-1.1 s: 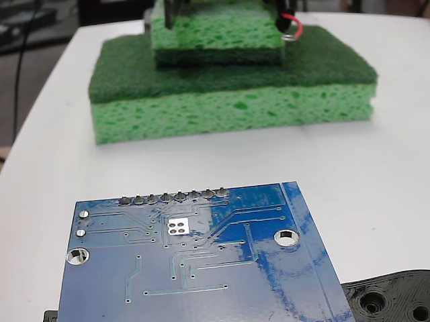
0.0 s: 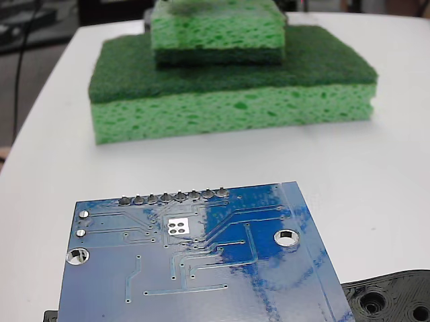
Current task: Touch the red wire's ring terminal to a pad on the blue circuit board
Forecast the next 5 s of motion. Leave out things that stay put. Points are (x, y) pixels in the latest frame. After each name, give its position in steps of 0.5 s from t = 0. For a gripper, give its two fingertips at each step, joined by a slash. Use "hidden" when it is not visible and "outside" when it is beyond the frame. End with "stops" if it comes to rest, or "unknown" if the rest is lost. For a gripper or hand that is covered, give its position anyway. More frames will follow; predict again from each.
red wire with ring terminal: hidden hidden (199, 74) (194, 110) (187, 172) (181, 141) (176, 87) hidden hidden (339, 25) (326, 26)
black robot gripper: outside outside (7, 73)/(185, 46) (8, 103)/(182, 74) (8, 154)/(176, 121) (4, 129)/(172, 99) (0, 86)/(169, 60) outside outside (209, 27)/(316, 28) (197, 27)/(306, 29)

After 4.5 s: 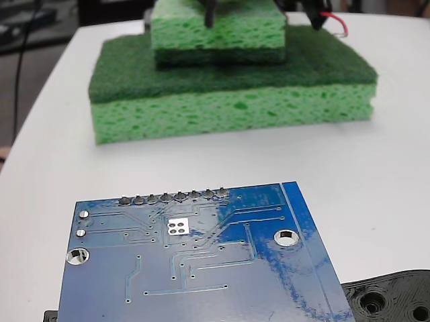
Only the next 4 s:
red wire with ring terminal: (339, 25) (326, 26) (313, 26) (308, 27) stops
black robot gripper: (209, 27)/(316, 28) (197, 27)/(306, 29) (185, 26)/(296, 30) (180, 26)/(292, 30) stops

